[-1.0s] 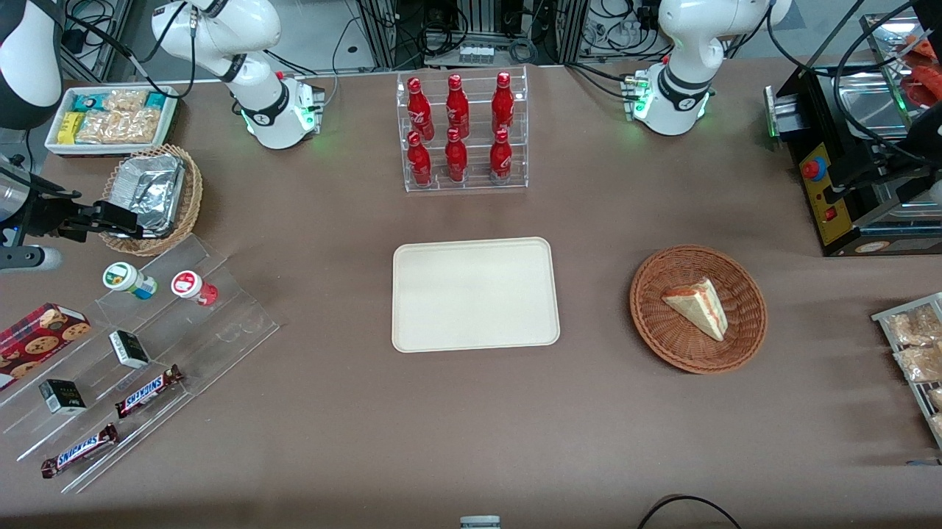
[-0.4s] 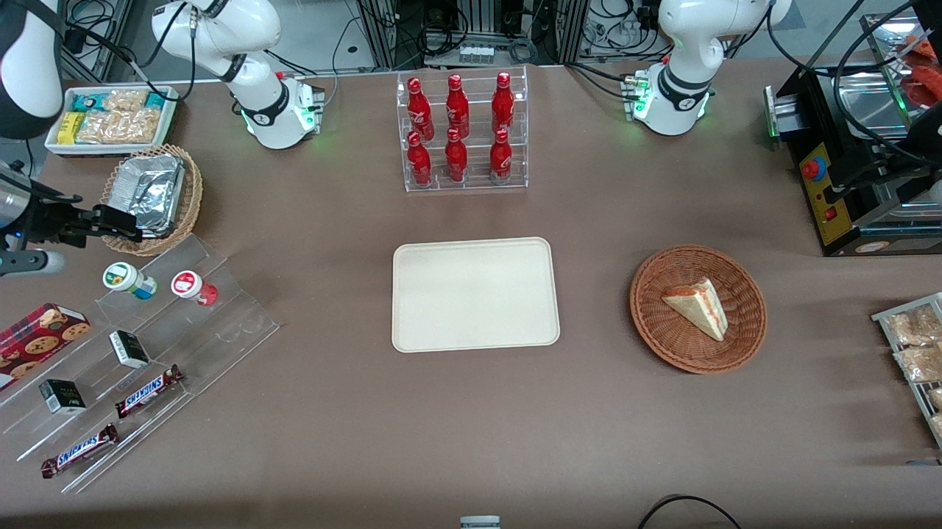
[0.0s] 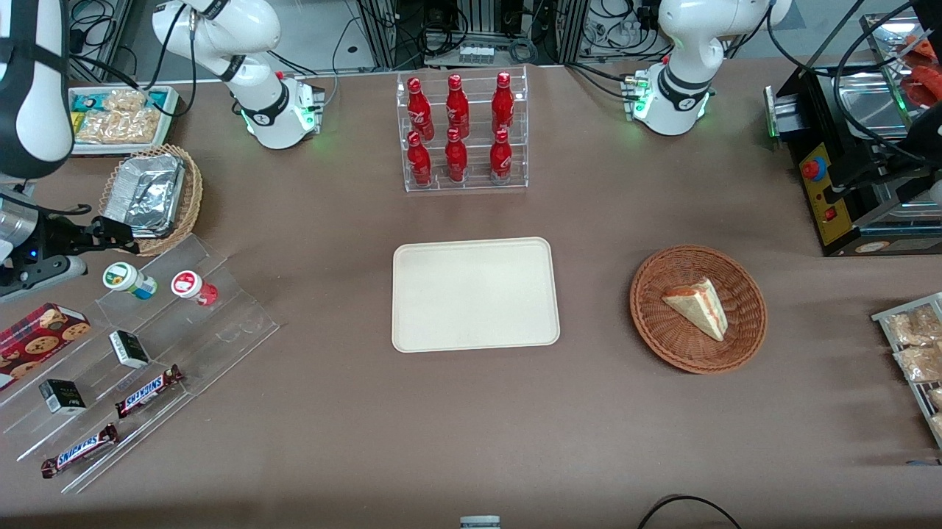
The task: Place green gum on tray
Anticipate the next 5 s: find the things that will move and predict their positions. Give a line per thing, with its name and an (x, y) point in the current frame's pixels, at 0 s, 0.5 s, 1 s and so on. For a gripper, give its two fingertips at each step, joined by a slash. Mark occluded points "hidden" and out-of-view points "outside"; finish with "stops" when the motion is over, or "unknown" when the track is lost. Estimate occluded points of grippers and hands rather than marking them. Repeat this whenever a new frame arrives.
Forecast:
green gum bottle with white lid: (128, 279) (128, 279) (128, 279) (128, 279) (127, 280) (123, 278) (195, 278) (294, 275) (377, 275) hidden hidden
gripper: (88, 268)/(136, 250) (86, 291)/(126, 259) (92, 297)/(130, 265) (101, 296)/(138, 265) (116, 291)/(138, 272) (102, 288)/(126, 268) (176, 286)/(201, 269) (285, 275)/(311, 262) (380, 278)/(406, 271) (441, 282)/(466, 280) (455, 288)/(479, 286)

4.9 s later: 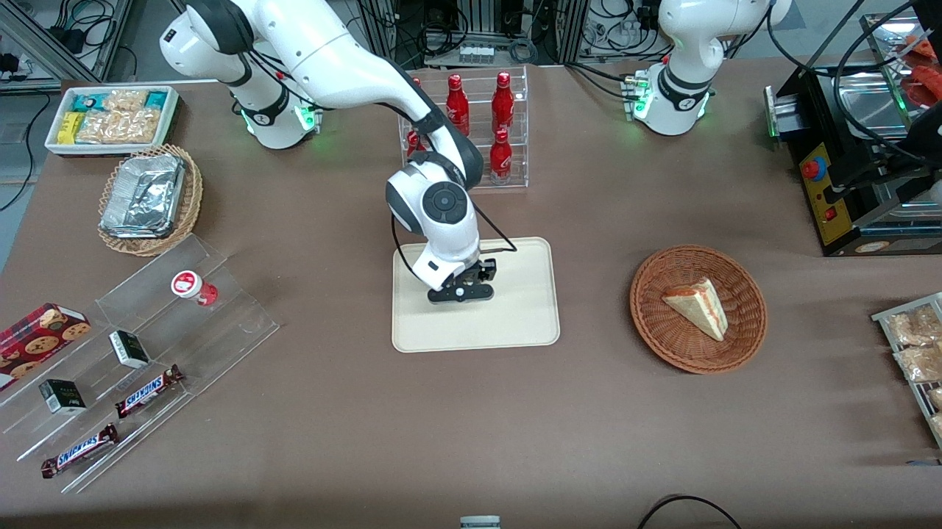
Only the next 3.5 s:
gripper: (455, 286)/(479, 284) (453, 291)/(480, 289) (446, 294)/(485, 290) (446, 293)/(484, 287) (420, 269)/(463, 259) (341, 267)/(387, 252) (241, 290)/(290, 279) (154, 278)/(202, 276)

